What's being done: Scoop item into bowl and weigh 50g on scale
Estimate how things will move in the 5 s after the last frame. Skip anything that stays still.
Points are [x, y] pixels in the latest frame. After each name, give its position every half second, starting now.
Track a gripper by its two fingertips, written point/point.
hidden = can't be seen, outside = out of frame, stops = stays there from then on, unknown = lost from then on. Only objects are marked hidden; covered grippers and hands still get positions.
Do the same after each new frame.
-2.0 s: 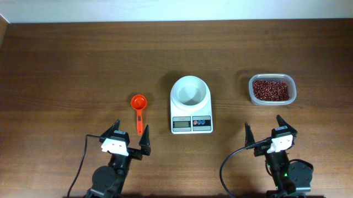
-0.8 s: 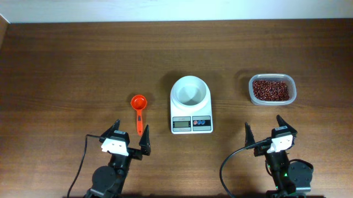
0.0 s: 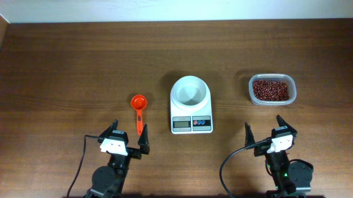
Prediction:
orange measuring scoop: [139, 110] [139, 110] [139, 110] [139, 110] [139, 110] [139, 110] [137, 99] [138, 97] [140, 96] [141, 95] [145, 92]
robot's left gripper: [118, 120]/[146, 124] [132, 94]/[161, 102] [123, 90]/[123, 90] [130, 114]/[150, 114] [127, 117]/[151, 116] [135, 117]/[145, 116] [137, 111]/[140, 111] [139, 104]/[142, 103] [141, 101]/[145, 100] [141, 100]/[145, 99] [145, 98]/[148, 97]

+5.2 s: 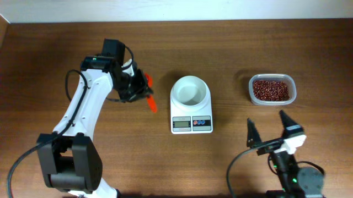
orange measuring scoop: [148, 90] [161, 84] [173, 78] [187, 76] [202, 79] [284, 84] [278, 89] [277, 90] [277, 90] hidden hidden
robot's left gripper: [148, 96]/[151, 94] [180, 80]/[181, 76] [189, 84]/[190, 80] [187, 82]/[188, 78] [180, 88]/[192, 69] [170, 82]/[191, 83] [166, 86]/[188, 89] [165, 86]/[186, 89] [166, 87]/[179, 89] [200, 125]/[200, 125] [192, 127]/[192, 127]
robot's right gripper: [248, 119]/[278, 112] [222, 73]/[233, 71] [185, 86]/[195, 86] [184, 82]/[191, 83] [204, 81]/[204, 81] [287, 85]/[287, 85] [274, 86]/[286, 87] [268, 83]/[294, 86] [275, 88]/[305, 93] [270, 94]/[298, 99] [270, 94]/[298, 99]

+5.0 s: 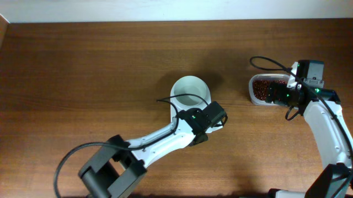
robot's left gripper: [192, 127]/[192, 127] [195, 120]/[195, 120] [195, 120]/[195, 120] [196, 121]/[196, 121] [196, 129]/[196, 129] [180, 85]/[180, 85] [135, 92]/[141, 92] [161, 109]/[189, 114] stops
robot's right gripper: [270, 94]/[298, 99] [270, 94]/[298, 99] [270, 94]/[298, 99] [270, 94]/[298, 99] [270, 94]/[298, 99] [270, 94]/[298, 99] [270, 94]/[298, 99] [270, 94]/[298, 99] [274, 98]/[291, 100] [280, 93]/[280, 93] [275, 91]/[278, 91]

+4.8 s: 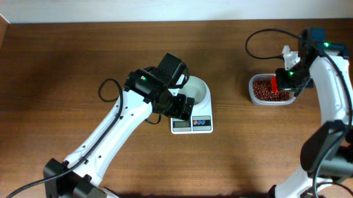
orange measuring scoop: [276, 84] [275, 87] [274, 89] hidden [274, 87] [274, 86] [280, 80] [273, 75] [224, 79] [203, 79] [202, 76]
robot's right gripper: [281, 90]/[281, 90] [272, 78]/[293, 77] [261, 87]/[279, 86] [276, 88]/[276, 88] [276, 87]/[276, 87] [276, 88]/[276, 88] [293, 87]/[293, 88] [291, 77]/[291, 77] [222, 83]/[222, 83] [209, 80]/[209, 80] [211, 78]/[211, 78]

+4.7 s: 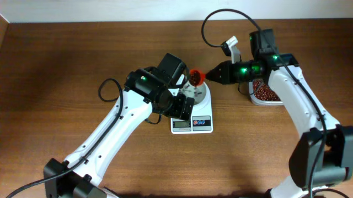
orange measuring scoop: [202, 77] [202, 76] [201, 74] [244, 70] [272, 74] [274, 87] [287, 86] [280, 83] [228, 80] [198, 82] [202, 77]
robot's right gripper: [207, 77]/[207, 77] [212, 75]/[212, 75] [208, 76]/[208, 76] [215, 72]/[215, 71] [289, 77]/[289, 77] [273, 85]/[273, 85] [293, 86]/[293, 86] [288, 83]/[288, 83] [220, 79]/[220, 79] [205, 81]/[205, 81] [216, 67]/[216, 67]

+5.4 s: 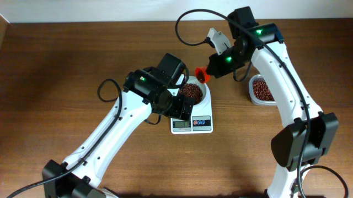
orange measuring scoop: [206, 73] [204, 74] [201, 75] [198, 79] [197, 79] [213, 80] [239, 83] [266, 87] [276, 88] stops
robot's right gripper: [209, 72]/[209, 72] [207, 72]/[207, 72] [203, 74]/[204, 74] [203, 74]/[203, 74] [199, 77]/[200, 77] [199, 76]/[199, 76] [238, 56]/[238, 56] [279, 79]/[280, 79] [272, 85]/[284, 89] [251, 63]/[254, 63] [282, 83]/[283, 83]

